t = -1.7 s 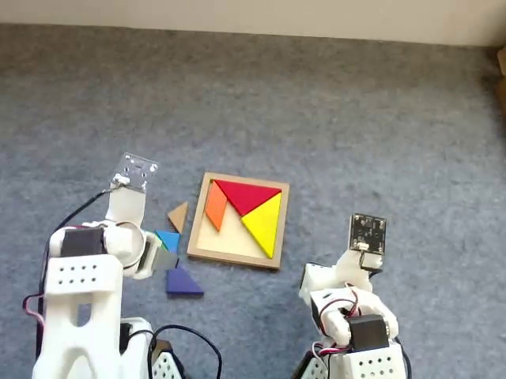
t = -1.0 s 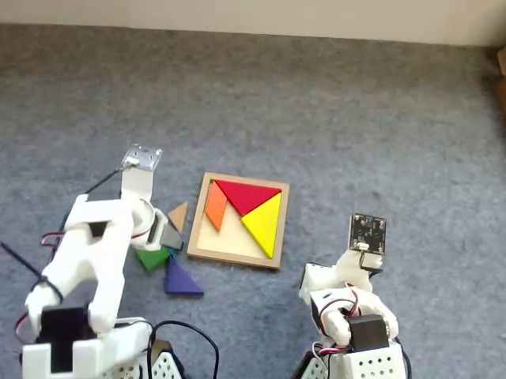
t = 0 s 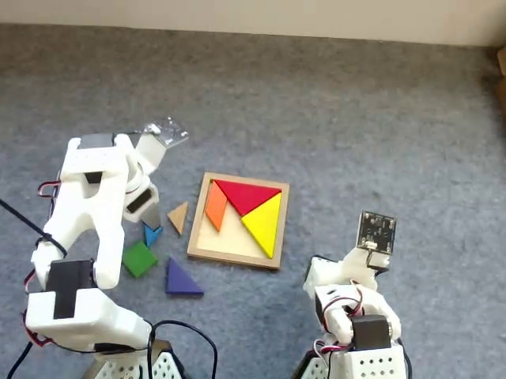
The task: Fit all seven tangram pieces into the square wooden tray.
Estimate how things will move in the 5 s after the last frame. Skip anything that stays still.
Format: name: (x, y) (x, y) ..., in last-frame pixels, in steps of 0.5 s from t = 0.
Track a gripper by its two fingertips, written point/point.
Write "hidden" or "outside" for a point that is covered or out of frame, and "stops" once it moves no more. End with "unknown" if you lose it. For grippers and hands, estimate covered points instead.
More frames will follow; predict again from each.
small blue triangle: (152, 233) (152, 233) (150, 234) (147, 236) (149, 235) (151, 235) (151, 233) (158, 227) (191, 223) (224, 222) (228, 225)
left gripper: (139, 223)/(154, 230) (135, 226)/(166, 228) (133, 228)/(168, 229) (135, 229)/(160, 233) (139, 230)/(166, 234) (142, 231)/(171, 235) (144, 229)/(167, 233) (151, 223)/(172, 228) (185, 219)/(205, 227) (216, 216)/(238, 225) (215, 210)/(246, 219)

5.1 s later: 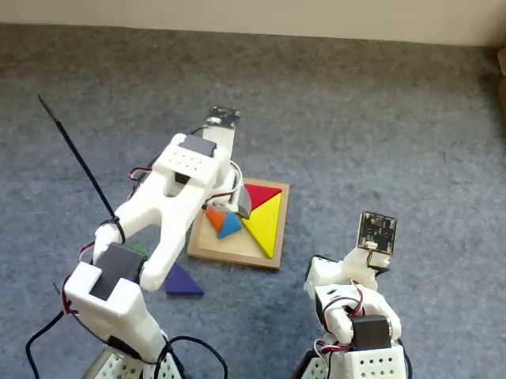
small blue triangle: (229, 226) (230, 225) (230, 219) (230, 215) stops
left gripper: (214, 208)/(247, 218) (205, 214)/(233, 225) (201, 213)/(227, 223) (192, 212)/(219, 220) (177, 216)/(206, 222) (162, 219)/(193, 224) (139, 236)/(173, 243) (121, 257)/(160, 270) (123, 261)/(149, 275) (130, 256)/(148, 270) (136, 250)/(154, 261)

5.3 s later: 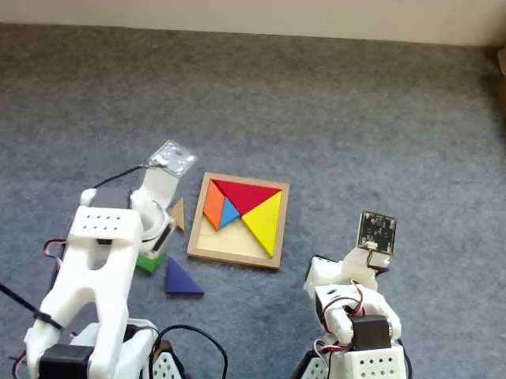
green square: (150, 256) (147, 257) (149, 257) (149, 258) (147, 255) hidden hidden hidden (235, 236) stops
left gripper: (140, 246)/(158, 256) (131, 246)/(161, 259) (135, 254)/(164, 268) (138, 256)/(163, 270) (137, 252)/(162, 268) (163, 248)/(187, 264) (192, 240)/(215, 256) (215, 234)/(238, 250) (223, 233)/(249, 249) (220, 228)/(246, 244) (212, 219)/(234, 233)

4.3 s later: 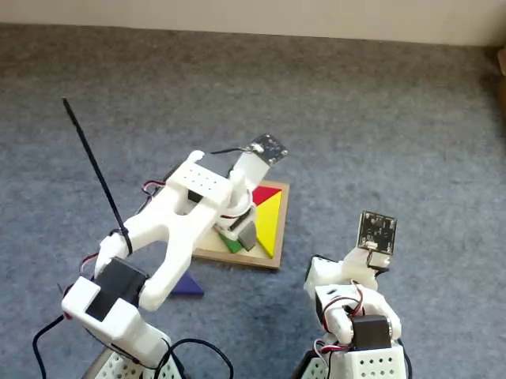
left gripper: (223, 231)/(251, 249) (215, 223)/(239, 237) (208, 214)/(227, 226) (184, 209)/(201, 218) (191, 200)/(206, 208) (188, 187)/(207, 194) (159, 199)/(190, 201) (161, 215)/(189, 219) (164, 219)/(188, 224) (166, 217)/(190, 222) (169, 216)/(192, 223)

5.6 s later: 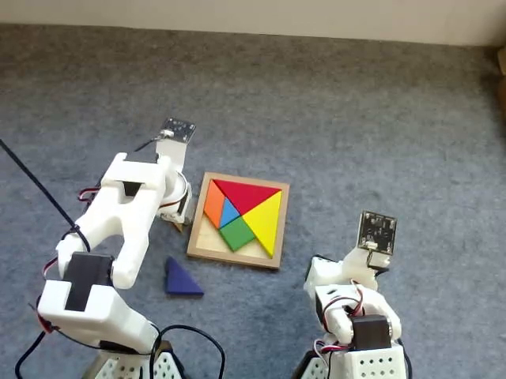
small tan triangle: (176, 216) (174, 218) hidden hidden hidden (240, 252) (240, 252) (244, 260) (251, 274) stops
left gripper: (169, 216)/(189, 223) (167, 216)/(183, 225) (164, 215)/(180, 224) (209, 231)/(225, 245) (224, 241)/(238, 255) (233, 245)/(247, 260) (220, 239)/(238, 254) (213, 243)/(229, 256) (221, 244)/(236, 257) (230, 257)/(246, 270) (239, 270)/(255, 284)

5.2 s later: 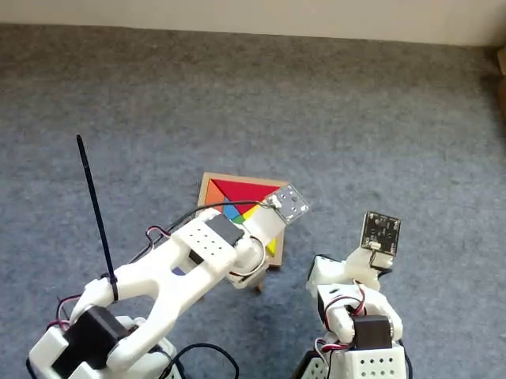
small tan triangle: (253, 276) hidden hidden (256, 295) (256, 295) (256, 295) (256, 295) hidden hidden (242, 283) (242, 283)
left gripper: (243, 276)/(259, 290) (244, 283)/(259, 299) (246, 291)/(259, 308) (244, 287)/(260, 303) (239, 276)/(268, 289) (240, 280)/(267, 293) (241, 288)/(263, 304) (239, 282)/(256, 297) (237, 280)/(251, 295) (233, 272)/(249, 284) (234, 273)/(260, 287)

